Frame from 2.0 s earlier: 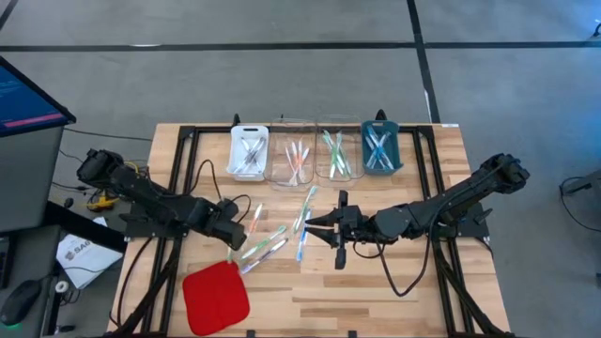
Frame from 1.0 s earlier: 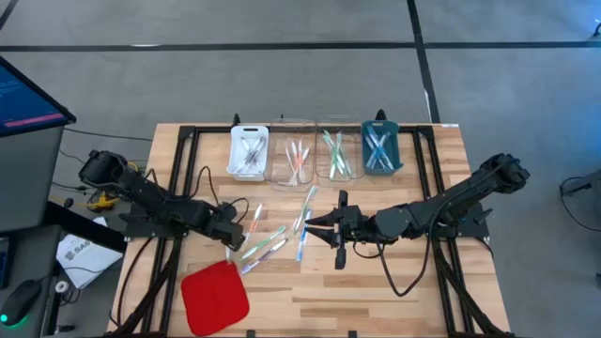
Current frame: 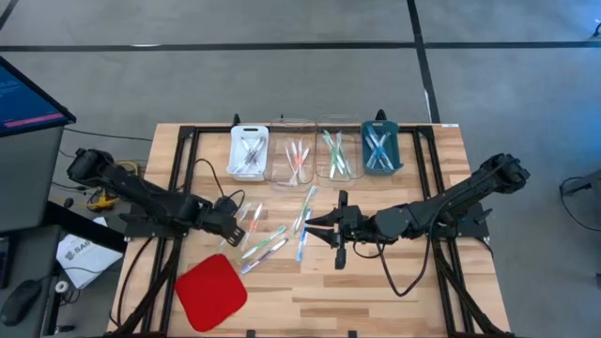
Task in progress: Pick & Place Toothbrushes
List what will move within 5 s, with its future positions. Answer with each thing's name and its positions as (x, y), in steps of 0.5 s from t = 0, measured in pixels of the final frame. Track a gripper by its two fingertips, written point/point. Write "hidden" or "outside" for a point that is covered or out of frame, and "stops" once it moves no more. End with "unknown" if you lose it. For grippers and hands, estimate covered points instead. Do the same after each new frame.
green wrapped toothbrush: (235, 224) (254, 220) (267, 214) (277, 211) (301, 219) (302, 219) (301, 212) stops
robot's left gripper: (234, 227)/(234, 227) (251, 225)/(251, 225) (272, 220)/(272, 221) (279, 215)/(279, 215) (302, 223)/(302, 223) (302, 224)/(302, 224) (303, 215)/(303, 215) stops
robot's right gripper: (305, 228)/(305, 223) (305, 228)/(305, 223) (305, 228)/(305, 223) (304, 230)/(304, 224) (303, 234)/(304, 226) (302, 236)/(303, 215) (301, 235)/(303, 214) (300, 231)/(302, 210) (300, 223)/(301, 212) (300, 219)/(301, 217) (300, 218)/(301, 217)

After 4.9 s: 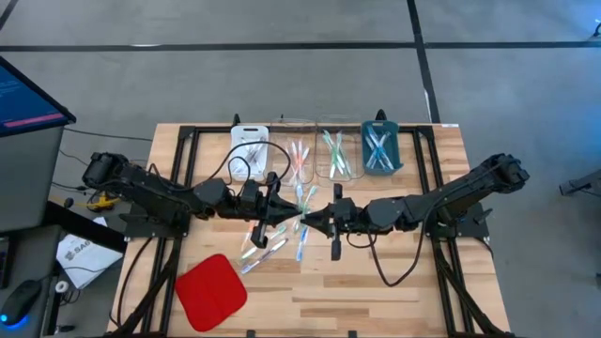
green wrapped toothbrush: (301, 208) (300, 208) (300, 208) (300, 209) (300, 210) (312, 186) (320, 167) (326, 151) (332, 145) (336, 151) (333, 155)
robot's left gripper: (302, 211)/(302, 212) (302, 210)/(302, 214) (304, 210)/(301, 223) (304, 202)/(304, 216) (302, 203)/(302, 222) (280, 202)/(280, 229) (282, 215)/(282, 240) stops
robot's right gripper: (300, 218)/(301, 217) (301, 218)/(301, 218) (301, 219)/(301, 219) (302, 221)/(302, 221) (302, 221)/(302, 221) (310, 210)/(310, 210) (337, 145)/(337, 145) (335, 150)/(335, 150) (345, 158)/(345, 158) (350, 158)/(351, 158) (340, 160)/(349, 154)

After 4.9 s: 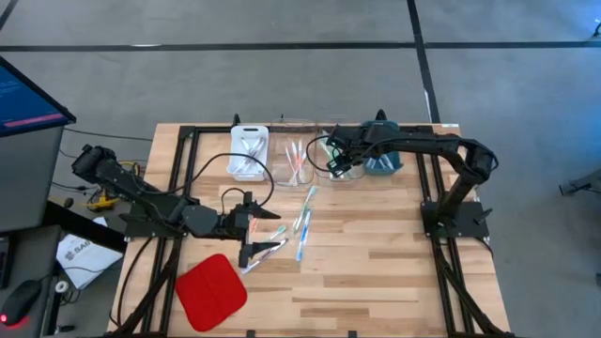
green wrapped toothbrush: (264, 242) (264, 242) (264, 242) (264, 242) (264, 242) (263, 241) (263, 240) (267, 238) (273, 236) (281, 234) (286, 232)
robot's left gripper: (281, 219)/(280, 243) (281, 219)/(280, 244) (280, 219)/(280, 244) (287, 221)/(289, 243) (269, 231)/(275, 247) (261, 232)/(266, 244) (260, 236)/(264, 246) (263, 242)/(263, 243) (268, 236)/(269, 237) (278, 236)/(278, 238) (284, 233)/(284, 235)
robot's right gripper: (343, 162)/(351, 157) (315, 158)/(322, 149) (310, 209)/(315, 198) (299, 223)/(303, 210) (320, 245)/(321, 230) (323, 249)/(323, 233) (321, 245)/(321, 229) stops

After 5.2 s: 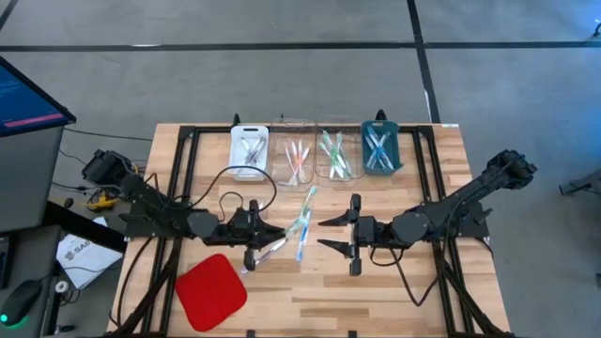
green wrapped toothbrush: (287, 231) (286, 229) (291, 221) (296, 216) (305, 221) (307, 217) (308, 215) (309, 211) (310, 210) stops
robot's left gripper: (285, 233)/(285, 235) (285, 232)/(284, 234) (283, 229)/(282, 231) (299, 216)/(298, 218) (307, 220)/(306, 222) (308, 217)/(307, 219) (308, 214)/(308, 216) (309, 212)/(309, 215) (310, 214)/(309, 216) (312, 214)/(309, 223) (299, 202)/(295, 222)
robot's right gripper: (317, 240)/(318, 225) (317, 240)/(318, 225) (314, 232)/(316, 216) (308, 236)/(310, 219) (300, 236)/(302, 219) (294, 226)/(298, 210) (293, 223)/(297, 208) (293, 219)/(296, 206) (294, 215)/(295, 210) (295, 214)/(296, 211) (299, 213)/(300, 210)

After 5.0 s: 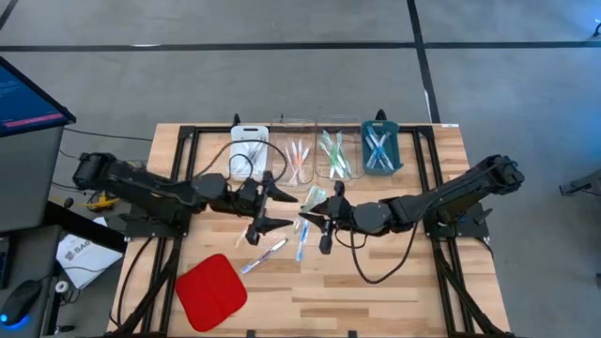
green wrapped toothbrush: (312, 206) (325, 169) (329, 131) (333, 147) (333, 148) (334, 151) stops
robot's left gripper: (299, 202)/(295, 222) (273, 188)/(272, 206) (270, 192)/(268, 209) (269, 200)/(266, 217) (269, 199)/(266, 216) (269, 199)/(266, 216) (269, 200)/(266, 217) (269, 200)/(266, 217) (269, 200)/(266, 217) (269, 202)/(265, 219) (268, 206)/(264, 223)
robot's right gripper: (299, 213)/(300, 210) (322, 167)/(324, 164) (334, 144)/(336, 142) (347, 151)/(348, 149) (344, 149)/(346, 147) (343, 153)/(345, 151) (344, 165)/(347, 163) (338, 156)/(342, 152) (336, 157)/(346, 147) (314, 153)/(323, 140) (306, 183)/(312, 165)

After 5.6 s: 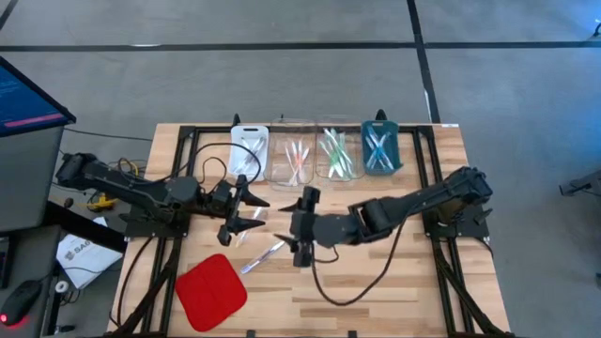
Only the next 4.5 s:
robot's left gripper: (269, 207)/(265, 223) (289, 201)/(292, 215) (308, 229)/(310, 243) (305, 212)/(310, 220) (299, 214)/(304, 221) (300, 216)/(304, 223) (301, 224)/(305, 231) (303, 240)/(306, 248) (303, 250)/(304, 259) (304, 237)/(308, 243)
robot's right gripper: (275, 231)/(279, 208) (286, 263)/(283, 236) (341, 256)/(330, 230) (348, 267)/(335, 241) (349, 270)/(336, 245) (352, 275)/(338, 249) (352, 275)/(338, 250) (358, 284)/(343, 259) stops

